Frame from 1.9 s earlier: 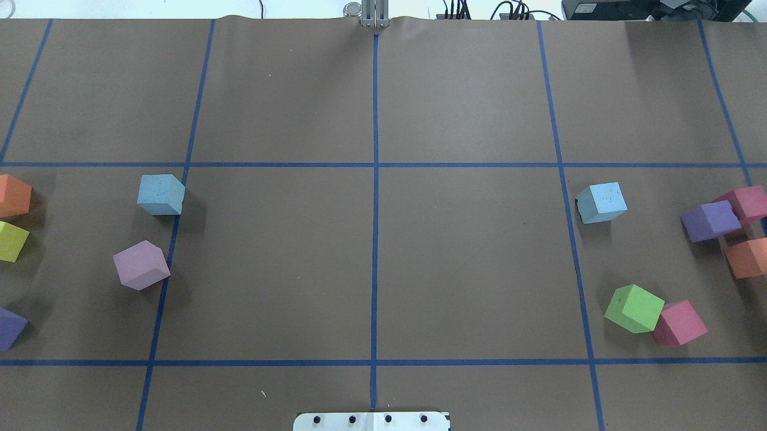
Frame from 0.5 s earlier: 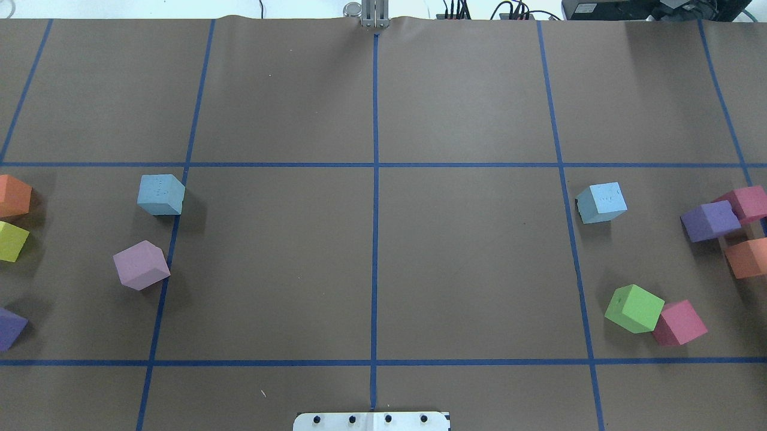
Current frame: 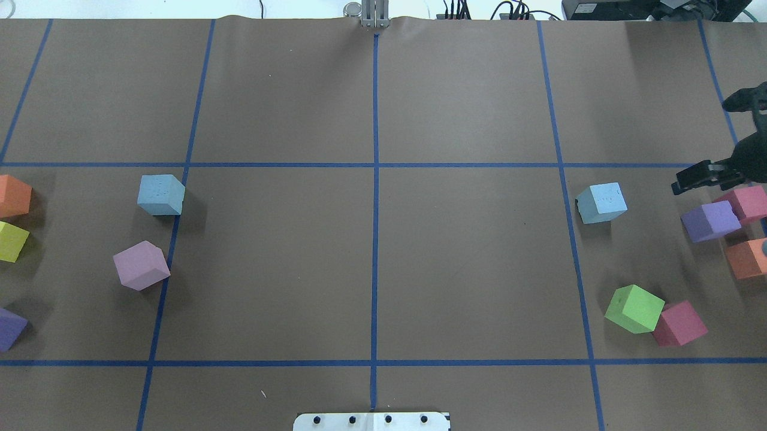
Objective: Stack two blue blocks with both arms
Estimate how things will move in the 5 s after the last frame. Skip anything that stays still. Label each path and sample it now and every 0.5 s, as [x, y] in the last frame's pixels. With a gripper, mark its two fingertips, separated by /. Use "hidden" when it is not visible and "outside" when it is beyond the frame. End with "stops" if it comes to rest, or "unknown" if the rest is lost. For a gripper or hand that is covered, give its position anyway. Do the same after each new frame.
light blue block: [600, 202] [600, 202] [600, 202] [600, 202] [591, 197] [549, 196] [460, 202] [388, 209] [374, 222] [374, 226] [374, 229]
robot's right gripper: [676, 189]/[720, 185] [594, 193]/[637, 187] [579, 196]/[621, 190] [579, 204]/[619, 197] [581, 211]/[606, 206] [541, 190]/[567, 186] [433, 195]/[460, 194] [369, 212]/[397, 213] [359, 226]/[386, 227] [356, 232]/[385, 232] [345, 212]/[392, 213]

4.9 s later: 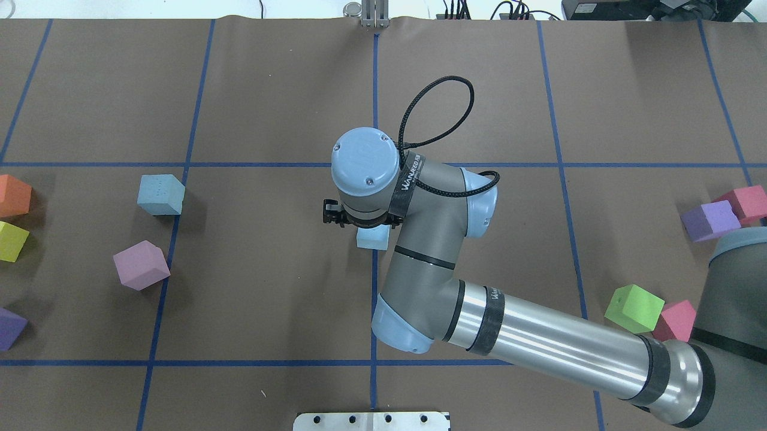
light blue block: [161, 194] [161, 194] [161, 194] [161, 194] [161, 194] [161, 194] [161, 194] [161, 194] [164, 194] [198, 187] [236, 178]
robot's left gripper: outside outside outside outside/[31, 113] [78, 144]/[123, 151] [133, 175]/[177, 178] [139, 183]/[182, 186] [141, 184]/[183, 187] [154, 188]/[185, 191] [166, 183]/[191, 185] [216, 165]/[245, 166]
robot's right gripper: [344, 223]/[389, 224] [390, 161]/[440, 162] [534, 111]/[582, 105] [704, 129]/[751, 112] outside outside stops

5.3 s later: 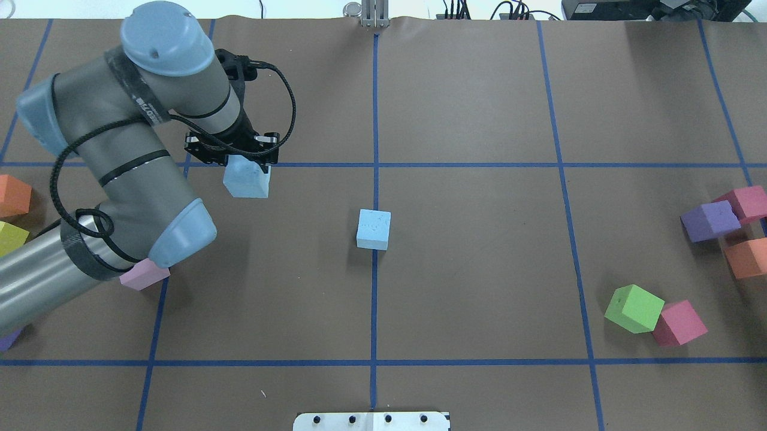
light blue block: [247, 176] [321, 203] [365, 220] [371, 226] [371, 227] [371, 227] [374, 226] stops
robot's left gripper: [259, 175]/[289, 175] [326, 201]/[355, 203] [357, 209]/[386, 212] [361, 218]/[389, 221] [360, 219]/[388, 222] [362, 219]/[390, 222] [364, 217]/[391, 220] [354, 211]/[401, 216] [318, 182]/[367, 186] [170, 125]/[216, 137] outside/[2, 101]

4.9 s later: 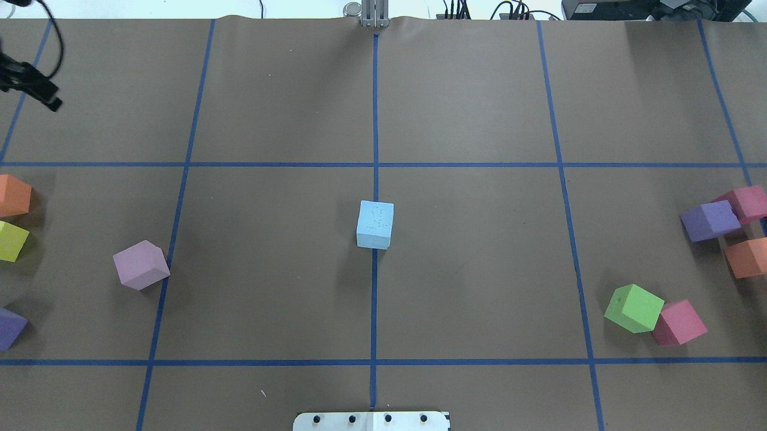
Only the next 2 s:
robot's left gripper: [16, 89]/[61, 108] outside outside outside outside

